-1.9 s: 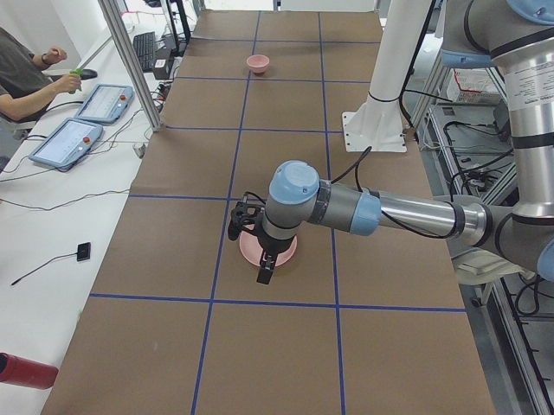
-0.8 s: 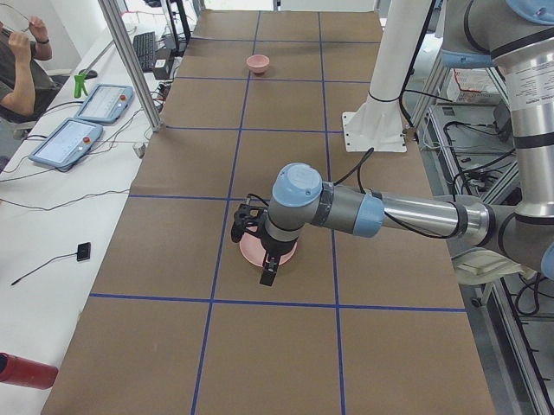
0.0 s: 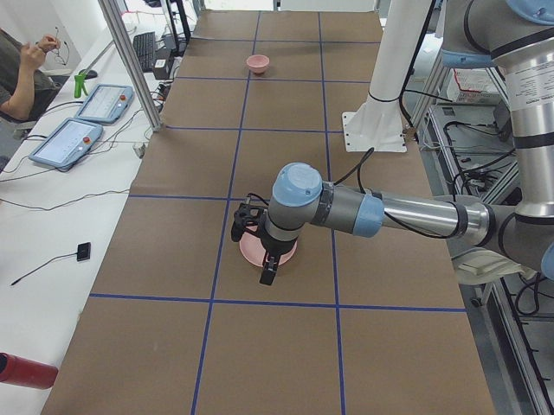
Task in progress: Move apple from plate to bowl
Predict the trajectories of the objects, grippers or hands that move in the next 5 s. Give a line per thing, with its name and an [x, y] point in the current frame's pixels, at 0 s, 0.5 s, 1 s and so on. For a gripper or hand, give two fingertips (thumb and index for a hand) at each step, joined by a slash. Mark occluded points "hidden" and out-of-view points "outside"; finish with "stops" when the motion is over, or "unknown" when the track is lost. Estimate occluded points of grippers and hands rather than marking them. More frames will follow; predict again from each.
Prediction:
small pink bowl: [258, 63] [258, 63] [258, 63] [258, 63] [258, 63] [259, 64] [259, 65] [254, 79] [250, 93] [249, 105] [253, 114]
hand on the left: [28, 43]/[37, 44] [6, 30]/[5, 27] [4, 29]/[2, 26] [4, 28]/[2, 25] [5, 26]/[5, 23] [6, 24]/[8, 20] stops
robot's right gripper: [279, 7]/[278, 1] [279, 8]/[278, 1] [277, 17]/[275, 10] [270, 39]/[270, 32] [259, 57]/[260, 49] [260, 61]/[261, 54] [261, 61]/[261, 59] [258, 55]/[258, 54] [253, 74]/[254, 74] [253, 104]/[253, 103] [260, 113]/[260, 113]

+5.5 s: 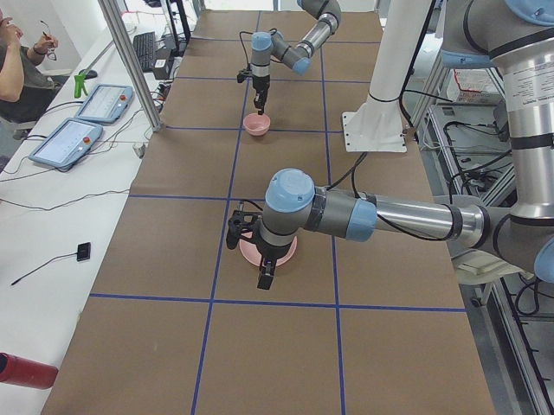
red and yellow apple: hidden hidden [270, 232] [270, 232] [270, 232] [270, 232] [270, 232] [270, 232] [271, 225] [272, 211] [268, 185]
hand on the left: [5, 22]/[11, 18] [5, 22]/[11, 18] [4, 22]/[11, 18] [5, 21]/[11, 17] [5, 20]/[11, 16] [5, 20]/[10, 16] [4, 24]/[6, 19] [3, 27]/[2, 22] [12, 37]/[12, 34] [33, 55]/[37, 58] [42, 73]/[48, 77]
hand on the right: [47, 40]/[49, 35] [47, 39]/[49, 35] [47, 39]/[49, 35] [47, 39]/[49, 35] [47, 39]/[49, 35] [42, 36]/[43, 31] [29, 28]/[29, 23] [17, 20]/[15, 14] [16, 25]/[14, 19] [29, 44]/[27, 40] outside
robot's left gripper: [262, 285]/[268, 254] [260, 281]/[265, 250] [252, 246]/[253, 219] [258, 230]/[257, 207] [261, 235]/[260, 213] [266, 242]/[264, 221] [269, 243]/[268, 222] [271, 244]/[270, 224] [272, 244]/[271, 225] [275, 228]/[274, 210] [270, 190]/[268, 173]
robot's right gripper: [261, 115]/[262, 114] [260, 115]/[263, 110] [257, 87]/[264, 81] [264, 74]/[269, 66] stops

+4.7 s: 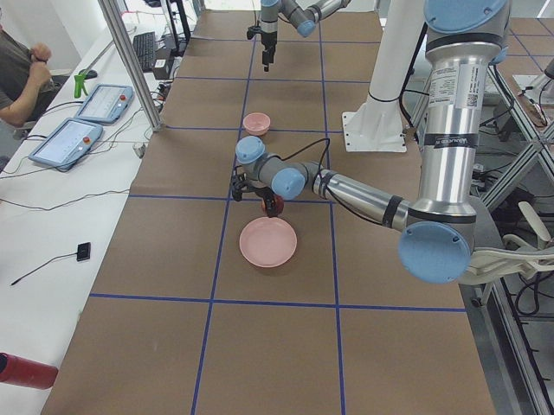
red and yellow apple: [273, 205] [265, 170] [257, 135] [252, 113] [254, 119] stops
hand on the left: [42, 63]/[48, 67] [43, 80]/[48, 84] [44, 97]/[49, 100] [45, 109]/[49, 112] stops
robot's left gripper: [275, 215]/[273, 197] [268, 169]/[265, 153] [264, 126]/[261, 113] [255, 121]/[252, 109] [257, 125]/[255, 114] [259, 127]/[256, 115] [259, 128]/[256, 116] [259, 125]/[256, 112] [255, 124]/[253, 108] [242, 163]/[245, 146] [237, 222]/[246, 202]
robot's right gripper: [267, 72]/[272, 65] [268, 71]/[272, 63] [269, 62]/[272, 54] [270, 59]/[272, 51] [270, 59]/[273, 51] [270, 59]/[273, 51] [270, 59]/[273, 51] [270, 59]/[272, 50] [267, 51]/[269, 43] [265, 36]/[266, 29] [264, 31]/[265, 24]

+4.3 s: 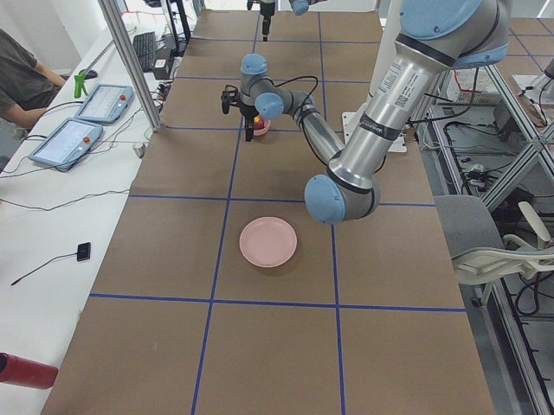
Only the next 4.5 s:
robot's left gripper: [247, 146]/[248, 128] [235, 199]/[243, 180] [246, 251]/[255, 227] [256, 263]/[265, 238] [256, 264]/[265, 238] [253, 266]/[261, 239] [251, 266]/[260, 239] [253, 270]/[260, 243] [252, 273]/[260, 246] [250, 269]/[258, 242]
robot's right gripper: [266, 41]/[267, 34] [264, 32]/[265, 25] [265, 31]/[266, 24] [266, 31]/[267, 23] [268, 31]/[268, 23] [270, 30]/[269, 23] [270, 25]/[268, 18] stops

